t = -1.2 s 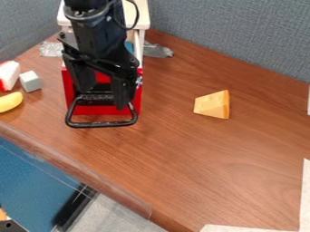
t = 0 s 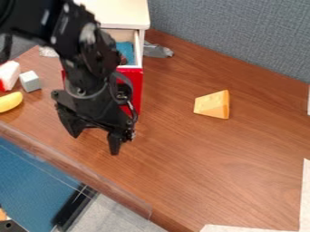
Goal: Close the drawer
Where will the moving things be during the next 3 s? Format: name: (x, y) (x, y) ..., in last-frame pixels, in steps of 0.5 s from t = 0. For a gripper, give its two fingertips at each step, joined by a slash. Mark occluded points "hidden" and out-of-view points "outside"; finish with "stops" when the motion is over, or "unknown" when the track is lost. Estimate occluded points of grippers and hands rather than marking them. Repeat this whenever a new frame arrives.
red drawer: (103, 70) (103, 67) (102, 64) (101, 61) (102, 54) (103, 46) (104, 39)
black gripper: (75, 137)/(114, 155) (76, 135)/(115, 149) (77, 133)/(115, 143) (78, 132)/(115, 138) (81, 123)/(117, 127) (85, 113)/(118, 116) (88, 103)/(120, 104)

